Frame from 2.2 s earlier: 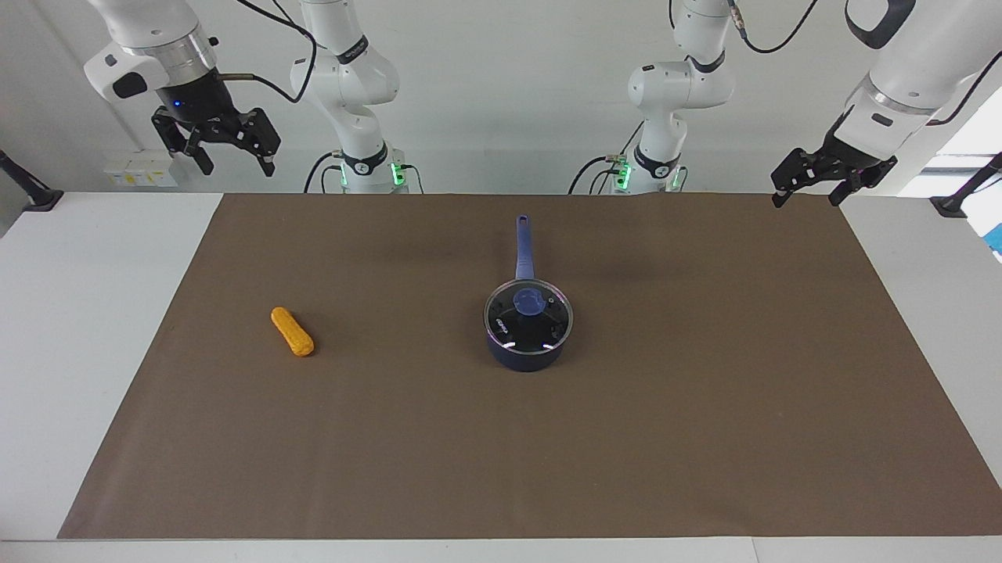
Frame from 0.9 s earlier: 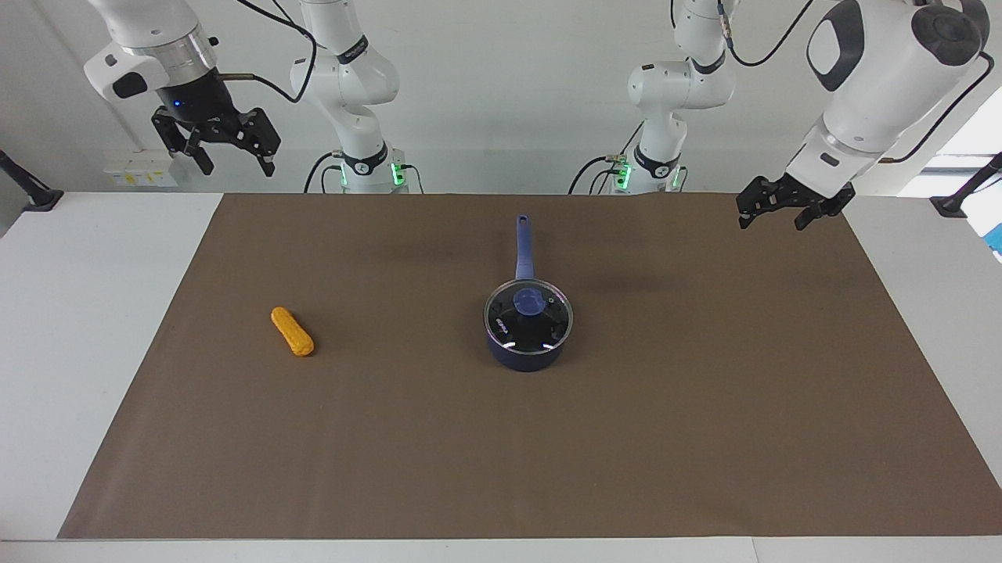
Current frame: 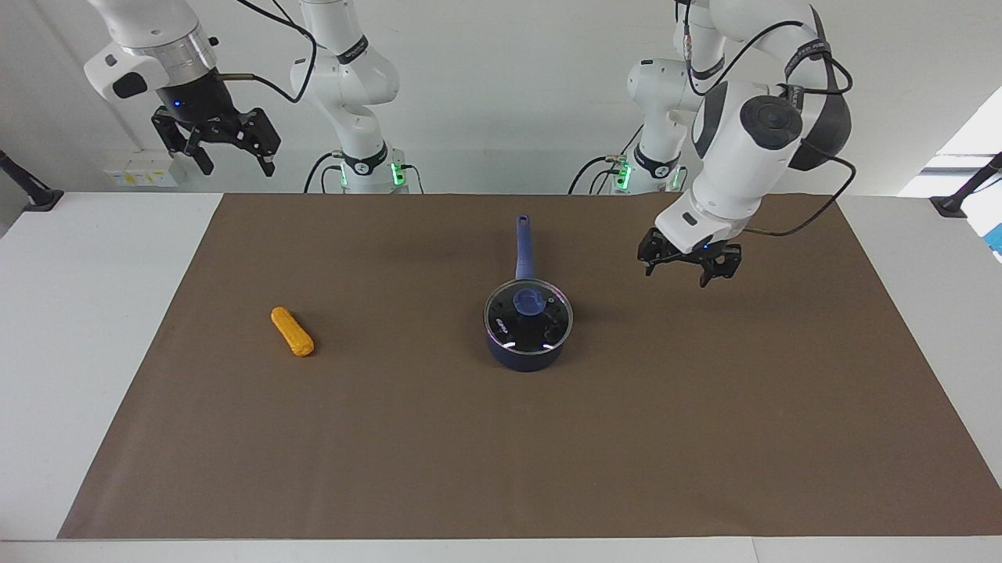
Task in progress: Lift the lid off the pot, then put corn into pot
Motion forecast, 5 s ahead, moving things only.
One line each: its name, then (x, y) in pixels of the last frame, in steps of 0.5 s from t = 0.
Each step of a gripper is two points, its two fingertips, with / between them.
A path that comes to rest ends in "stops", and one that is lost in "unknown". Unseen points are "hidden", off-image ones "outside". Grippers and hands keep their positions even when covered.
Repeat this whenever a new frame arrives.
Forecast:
glass lid with blue knob: (528, 314) (528, 314) (528, 314) (528, 314) (528, 314) (528, 314) (528, 314) (533, 312) (578, 302) (657, 296) (731, 275)
robot's left gripper: (649, 273)/(698, 283) (570, 292)/(616, 295) (512, 295)/(557, 289) (511, 309)/(555, 301) (508, 308)/(552, 300) (507, 307)/(549, 299) (513, 308)/(541, 302) (518, 304)/(546, 298) (548, 289)/(578, 283) (643, 283)/(677, 282) (742, 271)/(777, 274)
robot's right gripper: (211, 170)/(268, 172) (211, 170)/(268, 172) (211, 170)/(268, 172) (211, 170)/(268, 172) (211, 170)/(268, 172) (211, 170)/(268, 172) (211, 170)/(268, 172) (211, 170)/(268, 172) (211, 170)/(268, 172) (211, 170)/(268, 172) (222, 217)/(280, 207)

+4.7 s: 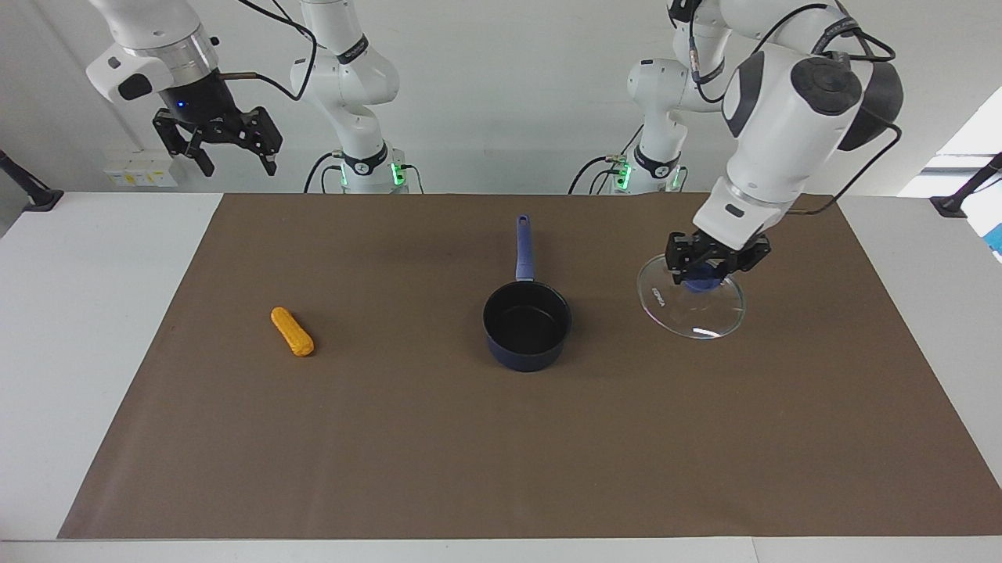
glass lid with blue knob: (692, 294) (756, 263) (772, 246) (761, 254) (765, 274) (755, 285) stops
yellow corn cob: (293, 332) (293, 332) (293, 332) (293, 332) (293, 332) (294, 332) (290, 332) (290, 304) (368, 285) (467, 298) (509, 311)
robot's left gripper: (680, 280)/(714, 281) (766, 255)/(800, 257) (765, 227)/(797, 229) (752, 241)/(781, 243) (758, 264)/(785, 266) (746, 275)/(771, 277) (744, 277)/(783, 280) (756, 286)/(800, 289) (744, 272)/(791, 270) (762, 240)/(813, 239) (779, 222)/(832, 221)
robot's right gripper: (212, 173)/(270, 172) (239, 257)/(292, 241) (264, 320)/(305, 294) (260, 333)/(297, 307) (269, 340)/(305, 313) (282, 335)/(299, 323) (283, 334)/(298, 325) (282, 301)/(301, 295) (365, 278)/(385, 276) (459, 292)/(477, 291) (507, 308)/(524, 307)

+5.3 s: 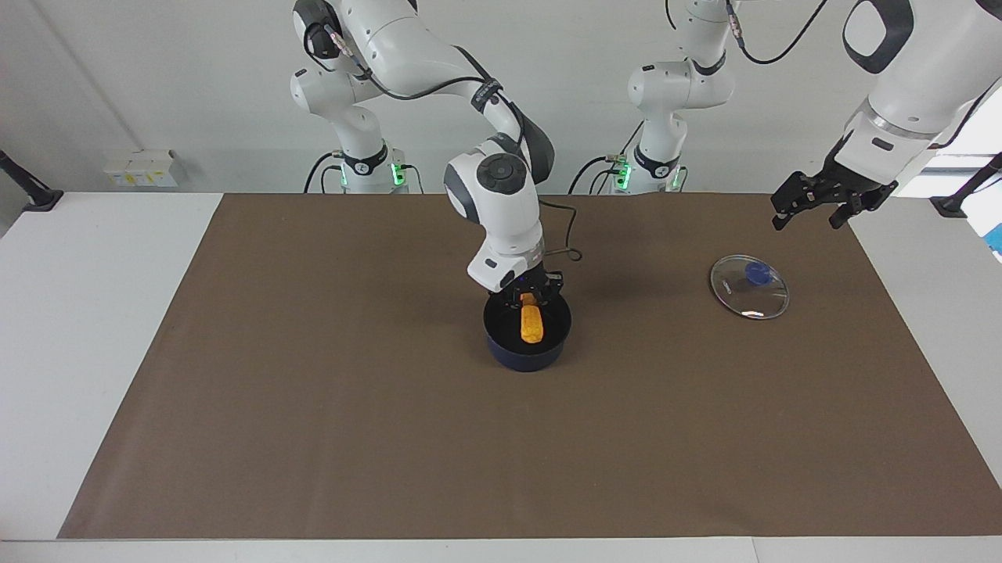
robot's right gripper: (521, 313)/(538, 311) (516, 320)/(532, 318) (512, 320)/(534, 319) (496, 322)/(540, 319) (412, 308)/(461, 310) (325, 271)/(376, 279) (269, 203)/(322, 210) (222, 167)/(278, 169) (223, 159)/(278, 161) (216, 164)/(273, 165) (209, 176)/(269, 176)

